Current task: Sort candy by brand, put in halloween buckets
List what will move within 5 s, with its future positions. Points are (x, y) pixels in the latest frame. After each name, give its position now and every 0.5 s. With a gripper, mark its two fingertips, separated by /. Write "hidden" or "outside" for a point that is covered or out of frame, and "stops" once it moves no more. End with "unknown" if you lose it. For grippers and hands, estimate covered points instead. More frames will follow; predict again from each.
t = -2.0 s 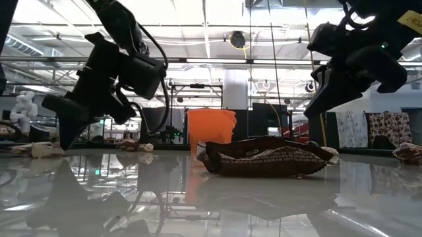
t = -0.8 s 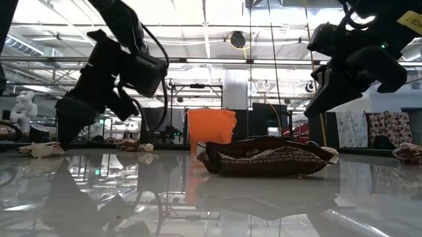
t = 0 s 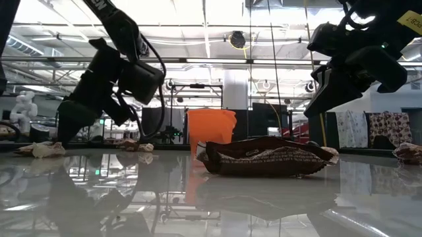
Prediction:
small brown candy bar: (38, 149) (80, 136) (162, 102) (194, 89) (205, 107) hidden hidden hidden hidden hidden hidden
cream candy packet: (48, 150) (61, 151) stops
robot's left gripper: (59, 147)/(59, 147) (100, 124)/(100, 124) (167, 85)/(167, 85) (195, 71)/(195, 71) (208, 91)/(208, 91) (207, 90)/(209, 91) (206, 70)/(208, 70) (177, 79)/(176, 81) (184, 56)/(182, 54) (228, 26)/(227, 23) (273, 46)/(272, 38)
robot's right gripper: (306, 117)/(306, 117) (305, 117)/(305, 117) (303, 115)/(303, 115) (300, 111)/(300, 111) (296, 107)/(296, 107) (279, 83)/(279, 83) (279, 84)/(279, 84) (314, 81)/(314, 81) outside outside outside

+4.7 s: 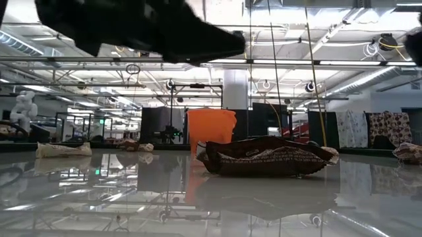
brown Snickers bar: hidden hidden hidden hidden hidden (401, 122) (389, 121) (377, 119) (368, 118) (366, 117) (323, 102)
robot's left gripper: (245, 44)/(243, 41) (275, 48)/(275, 40) (274, 55)/(273, 47) (273, 58)/(273, 47) (298, 58)/(304, 33) (334, 81)/(352, 63) (339, 67)/(359, 58) (347, 76)/(368, 69) (342, 91)/(363, 87) (347, 95)/(356, 93) (348, 97)/(348, 97)
robot's right gripper: outside outside outside outside outside (393, 85)/(393, 85) (375, 87)/(375, 87) (367, 86)/(367, 86) (361, 82)/(361, 82) stops

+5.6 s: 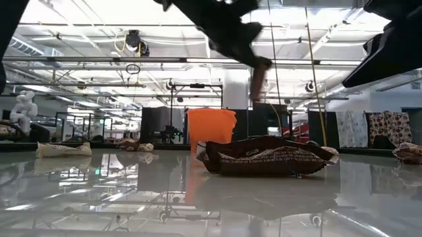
robot's left gripper: (260, 65)/(260, 65) (212, 83)/(212, 83) (208, 92)/(210, 92) (209, 73)/(212, 71) (148, 92)/(150, 93) (212, 56)/(211, 42) outside (367, 40)/(388, 25) (328, 120)/(339, 122) (277, 114)/(280, 114) (261, 134)/(262, 137)
robot's right gripper: (346, 86)/(343, 86) (342, 94)/(339, 92) (337, 96)/(335, 94) (332, 95)/(331, 93) (323, 89)/(322, 88) (326, 92)/(324, 91) (324, 89)/(322, 89) (328, 92)/(326, 92) stops

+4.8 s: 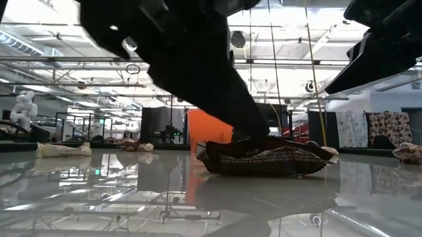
dark brown candy bar with white print: (267, 157) (267, 157) (267, 119) (261, 82) (233, 89) (210, 95) hidden hidden hidden hidden hidden
robot's left gripper: (264, 132)/(266, 133) (256, 138)/(258, 141) (249, 148)/(249, 148) (251, 60)/(251, 60) (214, 76)/(214, 76) (206, 91)/(208, 91) (214, 89)/(218, 89) (244, 110)/(247, 110) (258, 133)/(260, 138) (256, 140)/(262, 156) (249, 146)/(257, 162)

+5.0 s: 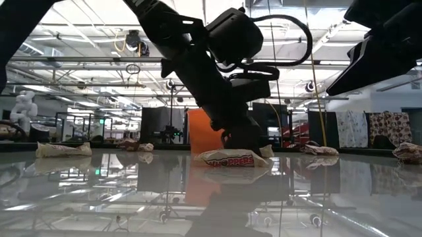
small brown candy bar: hidden hidden (215, 149) hidden hidden hidden hidden (235, 110) (224, 78) (214, 105) (208, 113)
robot's left gripper: (249, 146)/(257, 162) (242, 153)/(247, 160) (256, 99)/(256, 99) (220, 126)/(221, 130) (221, 137)/(220, 155) (219, 141)/(217, 155) (219, 147)/(219, 148) (248, 89)/(248, 89) (225, 68)/(225, 68) (214, 99)/(214, 99) (209, 104)/(210, 104)
robot's right gripper: (330, 95)/(328, 95) (330, 94)/(328, 95) (330, 94)/(328, 95) (330, 94)/(327, 95) (330, 94)/(328, 95) (330, 94)/(327, 94) (330, 94)/(327, 94) (330, 95)/(328, 95) (332, 98)/(329, 97) (315, 80)/(315, 78) (312, 83)/(313, 80)

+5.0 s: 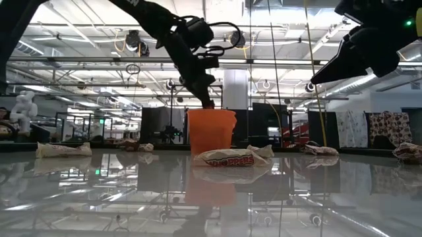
crinkled brown candy bar: (409, 153) (409, 153) (409, 153) (409, 153) (409, 153) (409, 153) (411, 154) hidden hidden (374, 130) (310, 95)
robot's left gripper: (209, 104)/(210, 104) (208, 74)/(213, 75) (270, 74)/(273, 72) (358, 96)/(374, 94) (382, 123)/(401, 123) (393, 136)/(413, 136) (396, 147)/(418, 148) (406, 161)/outside (407, 163)/(408, 163) (398, 119)/(398, 119) (322, 81)/(322, 81)
robot's right gripper: (312, 83)/(313, 80) (316, 88)/(316, 86) (337, 97)/(335, 95) (402, 99)/(400, 96) outside outside outside outside outside outside (404, 85)/(400, 85)

